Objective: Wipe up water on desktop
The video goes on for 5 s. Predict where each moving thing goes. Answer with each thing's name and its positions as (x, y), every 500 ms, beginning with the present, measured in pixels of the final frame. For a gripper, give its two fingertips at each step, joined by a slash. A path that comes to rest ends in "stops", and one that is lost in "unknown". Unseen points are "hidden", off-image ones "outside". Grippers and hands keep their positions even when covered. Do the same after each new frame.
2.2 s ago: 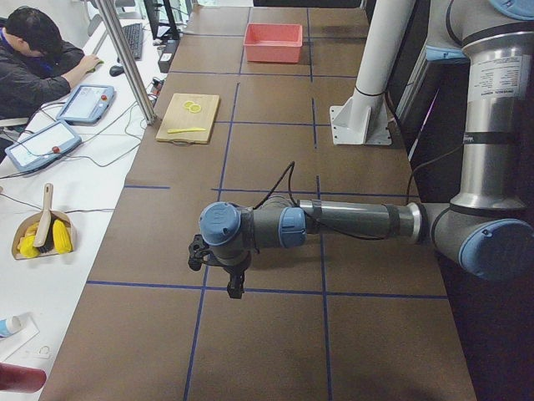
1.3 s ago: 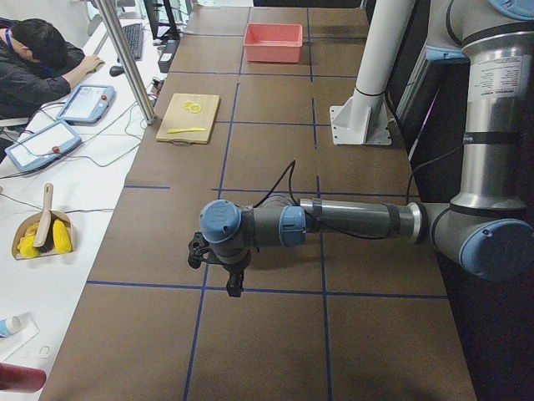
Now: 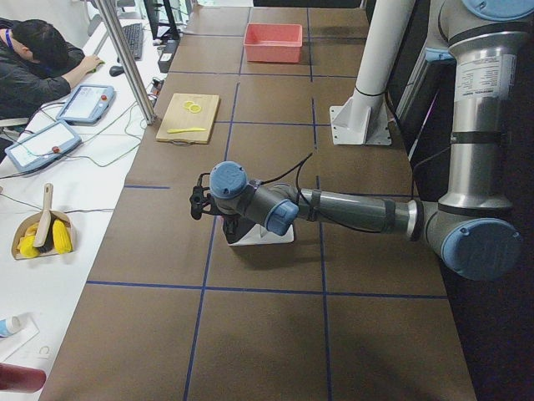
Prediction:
dark gray and pink cloth: (237, 226) (237, 226) (237, 226) (237, 226) (237, 226) (237, 226) (235, 225) (229, 212) (219, 191) (209, 170) (208, 148)
robot's left gripper: (233, 233)/(234, 206) (236, 233)/(236, 208) (240, 232)/(240, 209) (240, 227)/(241, 210) (241, 226)/(241, 210) (242, 223)/(242, 214) (243, 218)/(243, 217) (237, 214)/(237, 213) (225, 198)/(225, 197) (206, 154)/(206, 153) (215, 137)/(215, 136)
robot's right gripper: (265, 4)/outside (264, 4)/outside (264, 4)/outside (263, 3)/outside (260, 1)/outside (260, 2)/outside (256, 1)/outside (250, 2)/outside (248, 14)/(245, 10) (244, 24)/(241, 20) (240, 37)/(236, 32)

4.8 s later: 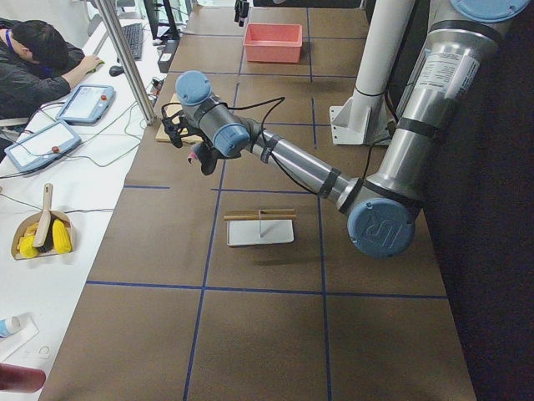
dark gray and pink cloth: (204, 158) (212, 137) (221, 116) (230, 101) (240, 94) (248, 89) (251, 89) (255, 90) (257, 91) stops
robot's left gripper: (209, 143)/(209, 142) (221, 125)/(220, 125) (225, 99)/(224, 98) (234, 90)/(234, 89) (243, 79)/(242, 79) (254, 76)/(253, 75) (259, 77)/(259, 76) (259, 78)/(259, 77) (259, 78)/(259, 78) (262, 81)/(256, 73) (265, 85)/(253, 67)
robot's right gripper: (241, 29)/(237, 24) (243, 49)/(238, 42) (254, 65)/(247, 56) (265, 78)/(255, 66) (271, 84)/(260, 71) (273, 85)/(262, 73) (273, 86)/(262, 73) (268, 84)/(263, 78) stops

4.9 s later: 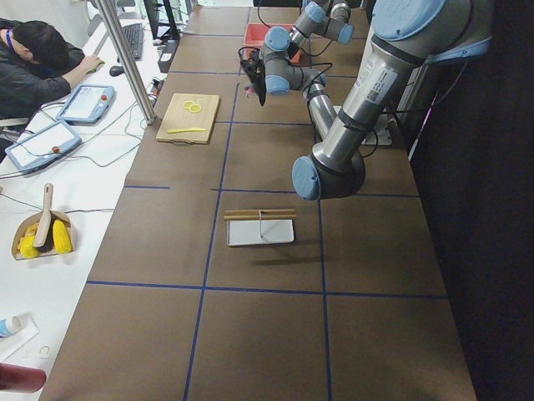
dark gray and pink cloth: (259, 90) (265, 79) (269, 71) (269, 70) (268, 70) (268, 74) (271, 80) (276, 84) (280, 88) (283, 94) (277, 91)
robot's left gripper: (265, 85)/(254, 67) (254, 87)/(243, 69) (228, 111)/(221, 89) (214, 137)/(214, 115) (217, 166)/(220, 145) (218, 193)/(227, 172) (219, 198)/(228, 176) (218, 196)/(227, 174) (222, 211)/(230, 188) (225, 263)/(236, 237) (227, 272)/(238, 246)
robot's right gripper: (266, 81)/(266, 81) (266, 79)/(266, 78) (267, 76)/(267, 76) (267, 73)/(266, 72) (269, 69)/(268, 68) (267, 66)/(267, 66) (271, 75)/(271, 75) (279, 83)/(278, 83) (282, 91)/(281, 91) (282, 98)/(282, 98) (282, 100)/(282, 100)

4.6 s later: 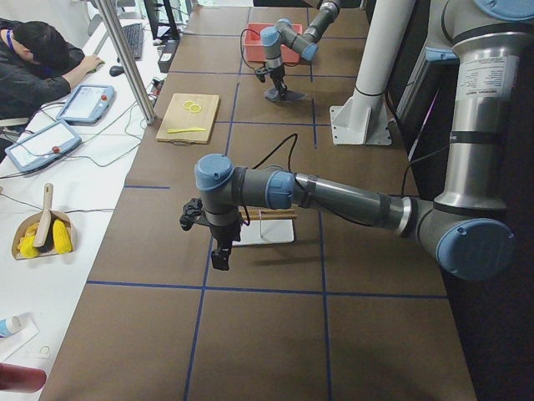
dark gray and pink cloth: (284, 95) (275, 89) (266, 82) (260, 78) (266, 87) (273, 95) (277, 99) (265, 72) (261, 46) (270, 23) (273, 22)
robot's left gripper: (226, 268)/(237, 242) (227, 272)/(238, 246) (226, 270)/(237, 243) (227, 270)/(238, 244) (227, 272)/(238, 246) (226, 273)/(237, 247) (226, 273)/(237, 246) (225, 272)/(236, 246) (225, 272)/(236, 245) (228, 274)/(238, 247) (229, 278)/(239, 251)
robot's right gripper: (283, 100)/(283, 100) (278, 98)/(278, 98) (264, 87)/(264, 87) (255, 78)/(255, 78) (261, 88)/(261, 87) (275, 103)/(275, 103) (277, 96)/(277, 95) (263, 69)/(263, 69) (261, 41)/(261, 41) (271, 19)/(271, 19) (274, 16)/(273, 16)

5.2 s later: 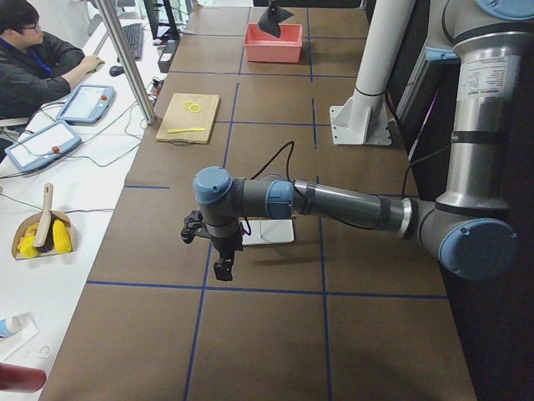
dark gray and pink cloth: (274, 22) (272, 38) (272, 45) stops
robot's left gripper: (229, 279)/(239, 252) (229, 278)/(239, 251) (228, 278)/(239, 251) (231, 288)/(241, 259) (236, 295)/(243, 265) stops
robot's right gripper: (274, 17)/(274, 17) (275, 19)/(273, 14) (274, 15)/(271, 9) (269, 12)/(266, 7) (265, 13)/(262, 8) (264, 12)/(262, 6) (263, 9)/(263, 5) (261, 4)/outside stops

